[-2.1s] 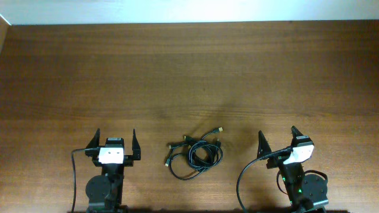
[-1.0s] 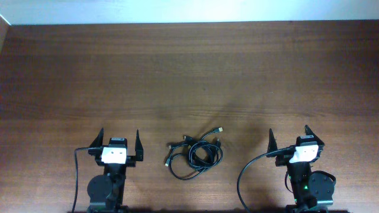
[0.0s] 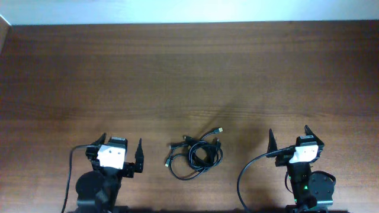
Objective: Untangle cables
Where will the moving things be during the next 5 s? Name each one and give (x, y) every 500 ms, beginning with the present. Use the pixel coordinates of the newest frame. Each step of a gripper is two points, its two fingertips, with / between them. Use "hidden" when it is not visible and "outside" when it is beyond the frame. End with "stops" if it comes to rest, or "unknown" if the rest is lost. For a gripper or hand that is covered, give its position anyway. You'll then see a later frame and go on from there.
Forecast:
tangled black cable bundle: (198, 154) (198, 154) (198, 154) (198, 154) (198, 154) (198, 154) (198, 154) (198, 154) (198, 154) (203, 148) (208, 140)
robot's left gripper: (107, 135)/(139, 140) (133, 124)/(161, 136) (149, 132)/(174, 147) (159, 138)/(182, 156) (159, 140)/(182, 158) (159, 141)/(182, 159) (158, 141)/(181, 159) (159, 141)/(182, 159) (159, 140)/(182, 157) (184, 155)/(198, 160) (196, 151)/(197, 151)

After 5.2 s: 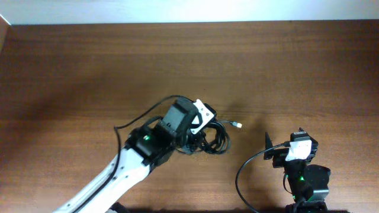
tangled black cable bundle: (211, 137) (216, 116) (242, 128) (238, 122) (234, 116) (244, 117) (231, 115) (231, 113) (256, 113) (256, 113) (249, 109)
robot's left gripper: (199, 129)/(200, 130) (199, 112)/(200, 112) (229, 126)/(231, 126) (242, 130)/(244, 131) (217, 109)/(218, 110) (213, 103)/(214, 104) (240, 117)/(241, 118) (173, 97)/(175, 97) (239, 107)/(241, 108) (236, 108)/(238, 110) (224, 98)/(226, 99)
robot's right gripper: (267, 133)/(298, 129) (271, 139)/(303, 133) (255, 158)/(269, 148) (253, 142)/(262, 138) (251, 137)/(251, 137) (244, 146)/(254, 133) (250, 138)/(250, 138) (246, 147)/(246, 146) (247, 135)/(256, 125) (249, 127)/(249, 127) (247, 129)/(248, 129)

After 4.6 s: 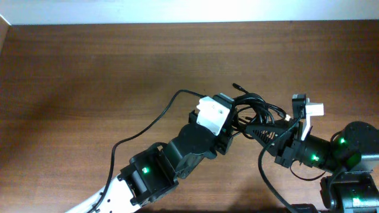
tangled black cable bundle: (255, 114) (248, 108) (174, 67) (205, 110) (232, 144) (239, 143) (244, 131) (244, 126) (244, 122) (243, 121) (241, 122)
robot's left gripper: (232, 108)/(233, 109) (223, 96)/(225, 97) (150, 71)/(152, 71) (223, 120)/(224, 122) (224, 120)/(225, 122) (232, 125)/(233, 127) (232, 118)/(245, 160) (239, 107)/(255, 138) (241, 120)/(254, 156) (245, 129)/(245, 130) (240, 124)/(241, 125)
robot's right gripper: (248, 127)/(248, 127) (248, 130)/(248, 130) (244, 144)/(248, 137) (252, 122)/(260, 115) (244, 147)/(249, 129) (247, 137)/(251, 129) (260, 117)/(260, 117) (259, 119)/(259, 119) (253, 118)/(254, 118) stops

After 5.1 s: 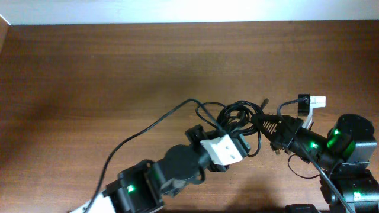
tangled black cable bundle: (240, 122) (235, 130) (216, 114) (224, 147) (233, 154) (232, 146) (187, 111) (179, 87) (193, 84) (202, 86) (203, 86)
robot's left gripper: (237, 124)/(237, 124) (217, 121)/(218, 122) (204, 116)/(205, 117) (227, 166)/(227, 166) (238, 167)/(238, 168) (232, 166)/(232, 167) (200, 124)/(200, 125) (187, 82)/(187, 82) (185, 82)/(185, 82) (185, 78)/(185, 77) (186, 78)/(186, 78)
robot's right gripper: (254, 117)/(254, 117) (250, 122)/(250, 122) (255, 117)/(262, 112) (245, 144)/(259, 118) (248, 145)/(252, 137) (252, 135)/(252, 135) (255, 127)/(255, 127) (258, 118)/(278, 107) (260, 116)/(281, 114) (252, 117)/(271, 119) (253, 116)/(272, 119)

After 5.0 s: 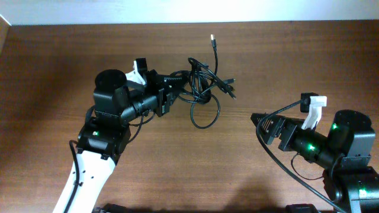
tangled black cable bundle: (203, 86) (218, 92) (226, 106) (221, 119) (229, 129) (234, 135) (238, 134) (238, 128) (237, 112) (235, 100) (229, 96)
robot's left gripper: (186, 78)/(186, 78) (204, 83)/(204, 83) (225, 106)/(225, 106) (206, 109)/(206, 110) (217, 121)/(217, 122) (227, 128)/(227, 128) (234, 128)/(234, 128) (218, 92)/(207, 132) (188, 71)/(184, 113) (220, 82)/(224, 91) (200, 96)/(200, 96)
robot's right gripper: (253, 116)/(272, 119) (246, 123)/(264, 113) (251, 109)/(268, 96) (252, 107)/(270, 89) (260, 122)/(274, 93) (252, 129)/(251, 114) (252, 126)/(252, 114) (252, 108)/(252, 108) (256, 97)/(256, 96) (256, 97)/(256, 96) (257, 89)/(257, 89)

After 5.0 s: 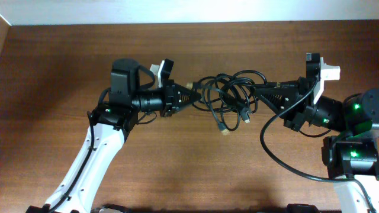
tangled black cable bundle: (229, 96) (249, 100) (245, 116) (247, 115) (244, 107) (246, 133) (247, 138) (246, 124) (245, 108) (243, 95) (242, 92)
robot's left gripper: (200, 96)/(200, 96) (193, 98)/(202, 89) (203, 79)/(201, 110) (243, 84)/(247, 120) (234, 95)/(234, 95) (235, 91)/(244, 114) (246, 126)/(244, 140) (219, 93)/(220, 93) (242, 100)/(243, 100) (246, 95)/(247, 96) (208, 91)/(208, 92)
robot's right gripper: (257, 89)/(257, 89) (258, 88)/(258, 88) (256, 109)/(256, 109) (255, 112)/(255, 112) (255, 110)/(255, 110) (255, 111)/(255, 111) (255, 113)/(255, 112) (254, 100)/(252, 87) (236, 100)/(244, 88) (246, 88)/(257, 83) (253, 86)/(253, 86)

